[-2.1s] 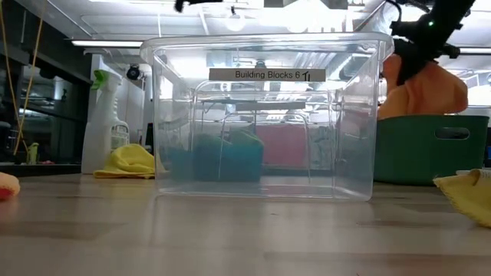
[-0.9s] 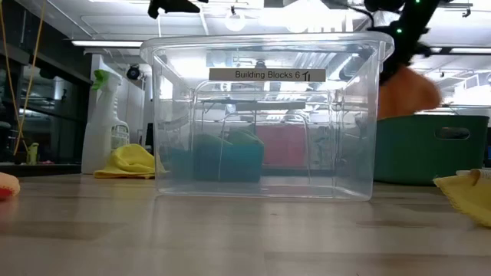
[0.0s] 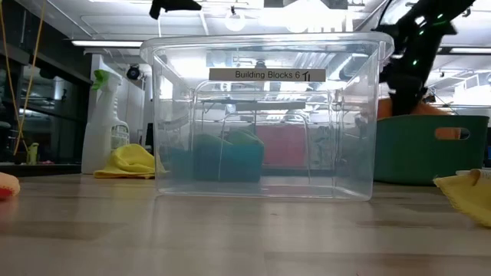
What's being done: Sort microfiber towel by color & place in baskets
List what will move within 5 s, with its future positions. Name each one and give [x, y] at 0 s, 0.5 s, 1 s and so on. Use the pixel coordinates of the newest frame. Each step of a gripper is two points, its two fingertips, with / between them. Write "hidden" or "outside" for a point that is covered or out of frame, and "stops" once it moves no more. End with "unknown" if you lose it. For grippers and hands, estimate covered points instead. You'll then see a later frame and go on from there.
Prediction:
large orange microfiber towel: [416, 125] [415, 139] hidden hidden hidden hidden hidden hidden hidden hidden hidden
orange microfiber towel: [6, 186] [6, 186] [6, 186] [6, 186] [6, 186] [6, 186] [23, 176] [113, 85] [189, 39] [243, 37] [277, 34]
robot's left gripper: [201, 7]/outside [200, 1]/outside [191, 7]/outside [45, 6]/outside outside outside outside [67, 49]/[67, 49] [235, 36]/[235, 36] [266, 39]/[266, 39] [272, 22]/[272, 22]
robot's right gripper: [391, 126]/[391, 126] [401, 136]/[400, 137] [340, 61]/[346, 76] [328, 49]/[330, 68] [328, 49]/[330, 68] [329, 50]/[331, 68] [330, 51]/[333, 70] [331, 43]/[332, 65] outside/[306, 29] [293, 9]/[302, 36] [281, 16]/[290, 43]

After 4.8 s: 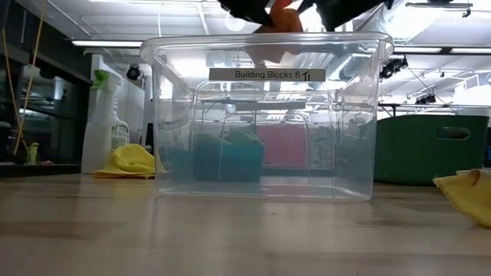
orange microfiber towel: [276, 35] [278, 34] [278, 35] [320, 62] [362, 88] [396, 113] [402, 131] hidden hidden hidden hidden
robot's left gripper: [272, 20]/[272, 20] [278, 15]/[278, 15] [252, 25]/[258, 26] [201, 48]/[209, 46] [191, 25]/[199, 18] [177, 8]/outside outside outside outside outside outside
robot's right gripper: [285, 23]/[297, 49] [281, 13]/[287, 36] [293, 23]/[293, 24] [369, 46]/[369, 46] [380, 55]/[380, 55] [399, 107]/[399, 107] [390, 127]/[393, 128] [381, 92]/[395, 97] [435, 36]/[448, 72] outside outside

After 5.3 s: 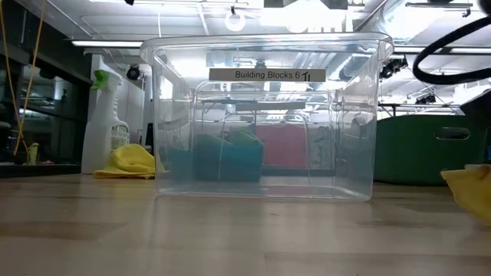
yellow microfiber towel with tag: [476, 192] [461, 135] [377, 77] [286, 46] [278, 85] [277, 122] [278, 140] stops
yellow microfiber towel: [131, 163] [131, 163] [131, 163] [131, 163] [131, 163] [131, 163] [131, 163] [131, 163] [131, 163] [131, 163] [115, 164]
robot's left gripper: outside outside outside outside outside outside outside [107, 105]/[116, 108] [107, 152]/[123, 151] [112, 170]/[129, 169] [100, 176]/[101, 177]
robot's right gripper: outside outside outside outside outside [280, 43]/[280, 44] [279, 1]/[285, 40] outside/[278, 19] outside/[282, 23] outside/[286, 28] outside/[288, 28]

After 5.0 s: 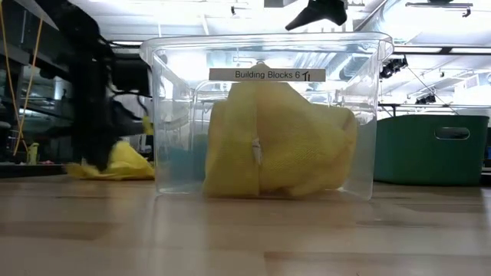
yellow microfiber towel with tag: [278, 140] [278, 140] [278, 140] [278, 140] [278, 141] [278, 147] [277, 151] [277, 151] [277, 156] [277, 158] [276, 164]
yellow microfiber towel: [115, 164] [130, 83] [217, 9] [255, 33] [292, 57] [276, 81] [267, 96] [262, 77] [272, 107] [270, 120] [267, 143]
robot's left gripper: [100, 176]/[101, 177] [140, 50]/[140, 49] outside outside outside [257, 54]/[257, 54] [249, 46]/[250, 43] [234, 24]/outside [265, 1]/outside [297, 81]/[285, 93] [290, 137]/[273, 148]
robot's right gripper: outside/[288, 28] outside outside outside outside outside outside outside outside outside outside/[339, 1]

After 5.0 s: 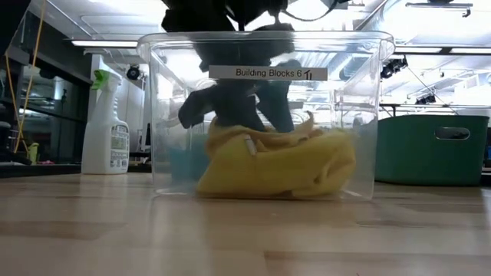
robot's left gripper: [290, 137]/[273, 148] [298, 63]/[289, 70] [207, 19]/[207, 11] [163, 9]/outside [146, 33]/[146, 33] [140, 45]/[140, 45] [139, 70]/[139, 70] stops
robot's right gripper: outside/[339, 1] outside/[339, 1] outside/[339, 2] outside/[333, 13] outside/[331, 11] outside/[334, 6] outside/[366, 1] outside outside [371, 9]/[371, 9] [394, 11]/[394, 11]

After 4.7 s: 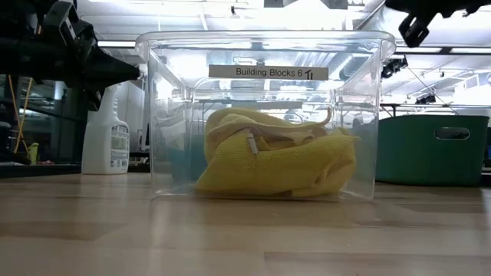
robot's left gripper: [139, 73]/[139, 73] [139, 73]/[139, 73] [139, 73]/[139, 73] [139, 73]/[139, 73] [136, 66]/[136, 66] [123, 32]/[123, 32] [122, 56]/[122, 56] stops
robot's right gripper: [385, 5]/[385, 5] [392, 32]/[392, 32] [386, 55]/[386, 55] [387, 76]/[387, 76] [392, 63]/[392, 63] [393, 69]/[393, 69] stops

